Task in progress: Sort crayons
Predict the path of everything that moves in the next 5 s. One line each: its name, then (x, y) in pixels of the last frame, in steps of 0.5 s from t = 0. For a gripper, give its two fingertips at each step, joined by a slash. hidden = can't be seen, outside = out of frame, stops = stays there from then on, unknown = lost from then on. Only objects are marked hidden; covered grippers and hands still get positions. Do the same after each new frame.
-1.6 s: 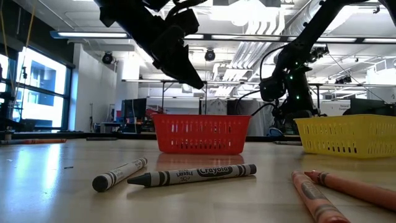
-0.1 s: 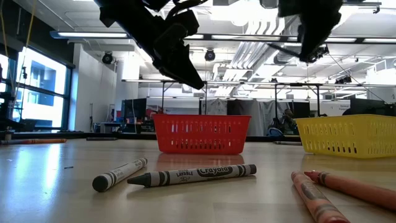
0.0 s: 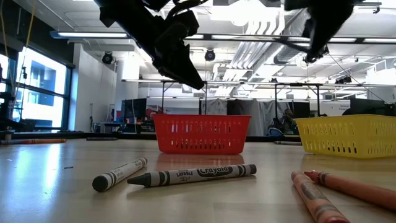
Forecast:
dark crayon: (298, 48) (323, 85) (338, 107) (337, 108) (337, 108) hidden hidden hidden hidden hidden hidden
robot's left gripper: (201, 86)/(203, 85) (201, 86)/(203, 84) (202, 84)/(203, 83) (202, 85)/(204, 84) (202, 85)/(203, 84) (201, 86)/(203, 84) (198, 90)/(200, 89) (195, 94)/(196, 94) (189, 99)/(190, 99) (185, 101)/(187, 101) (184, 101)/(186, 102)
robot's right gripper: (315, 54)/(315, 54) (342, 93)/(342, 93) (358, 113)/(358, 113) (357, 113)/(357, 113) (358, 113)/(357, 113) (356, 102)/(354, 104) (304, 82)/(306, 81) (285, 107)/(287, 106) (294, 132)/(296, 131) (294, 143)/(297, 142) (296, 148)/(298, 148)

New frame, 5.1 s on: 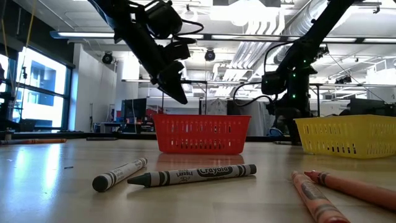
crayon with gray wrapper: (289, 143) (271, 121) (252, 99) (234, 77) (212, 74) (200, 94) (194, 110) hidden hidden hidden hidden
robot's left gripper: (184, 101)/(186, 102) (183, 102)/(185, 102) (176, 106)/(178, 106) (167, 107)/(170, 108) (168, 106)/(170, 107) (167, 107)/(170, 108) (166, 108)/(169, 109) (166, 108)/(169, 109) (165, 108)/(168, 109) (156, 109)/(159, 111) (150, 111)/(153, 112)
robot's right gripper: (297, 148)/(298, 148) (298, 142)/(298, 142) (273, 108)/(273, 108) (238, 80)/(238, 80) (215, 74)/(215, 74) (203, 110)/(203, 110) (201, 118)/(201, 118) (203, 118)/(205, 120) (214, 92)/(216, 93) (224, 132)/(227, 131) (210, 128)/(214, 128)

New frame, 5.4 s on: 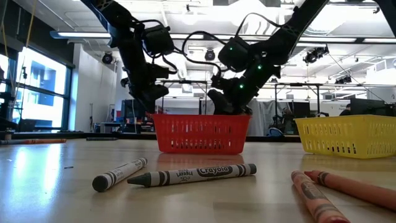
robot's left gripper: (150, 110)/(153, 112) (150, 110)/(153, 112) (150, 111)/(152, 113) (147, 112)/(149, 114) (147, 112)/(149, 114) (147, 112)/(149, 114) (147, 112)/(149, 114) (147, 112)/(150, 114) (147, 112)/(149, 114) (141, 114)/(143, 116) (138, 121)/(140, 123)
robot's right gripper: (210, 128)/(214, 129) (208, 142)/(213, 142) (200, 138)/(204, 139) (203, 139)/(207, 139) (200, 130)/(205, 130) (205, 136)/(211, 137) (201, 134)/(207, 135) (201, 144)/(207, 143) (207, 144)/(209, 144) (212, 145)/(212, 145) (224, 131)/(224, 131)

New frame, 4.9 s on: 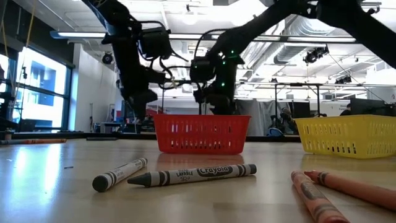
red-orange crayon: hidden hidden (211, 64) (206, 15) (206, 14) (206, 15) (205, 14) (205, 12) (204, 10) stops
robot's left gripper: (141, 117)/(143, 119) (129, 115)/(132, 116) (171, 48)/(173, 45) (174, 17)/(175, 11) (188, 5)/outside (192, 1)/outside (192, 10)/(194, 1) (192, 8)/outside (198, 6)/outside (199, 4)/outside outside
robot's right gripper: (220, 134)/(220, 134) (241, 119)/(241, 119) (212, 63)/(212, 63) (207, 20)/(207, 20) (207, 19)/(207, 20) (207, 22)/(207, 22) (206, 18)/(206, 18) (205, 17)/(205, 18) stops

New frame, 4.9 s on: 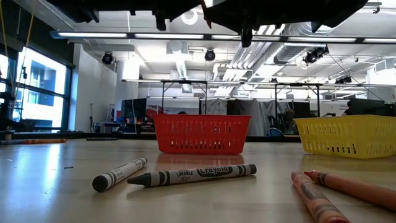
red-orange crayon: (204, 7) (204, 7) (205, 13) (198, 23) (168, 24) (14, 44) hidden hidden hidden hidden hidden
robot's left gripper: outside outside (206, 1)/(206, 1) (205, 4)/(205, 4) (173, 22)/(173, 22) (28, 50)/(28, 50) outside outside outside outside outside
robot's right gripper: (205, 14)/(205, 14) (205, 15)/(205, 15) (206, 24)/(207, 28) (226, 32)/(227, 39) (233, 49)/(233, 54) (233, 49)/(234, 55) (237, 57)/(238, 63) stops

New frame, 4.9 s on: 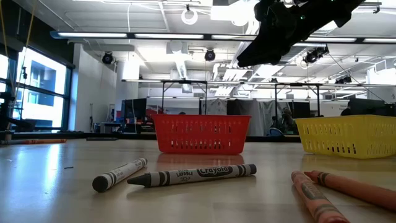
orange crayon: (45, 141) (45, 141) (45, 141) (45, 141) (45, 141) (45, 141) (45, 141) (45, 141) (46, 141) (46, 141) (65, 121)
robot's left gripper: outside outside outside/(4, 44) (118, 79)/(123, 72) (82, 118)/(86, 119) (65, 118)/(69, 120) (55, 129)/(58, 130) (52, 132)/(57, 133) (53, 141)/(58, 143) (51, 143)/(51, 143) (63, 125)/(63, 125)
robot's right gripper: (238, 60)/(239, 64) (238, 60)/(239, 64) (238, 60)/(239, 64) (238, 59)/(238, 64) (239, 61)/(239, 65) (241, 65)/(241, 69) (241, 65)/(241, 69) (241, 65)/(241, 69) (241, 65)/(241, 69) (242, 78)/(242, 81) (241, 88)/(241, 90)

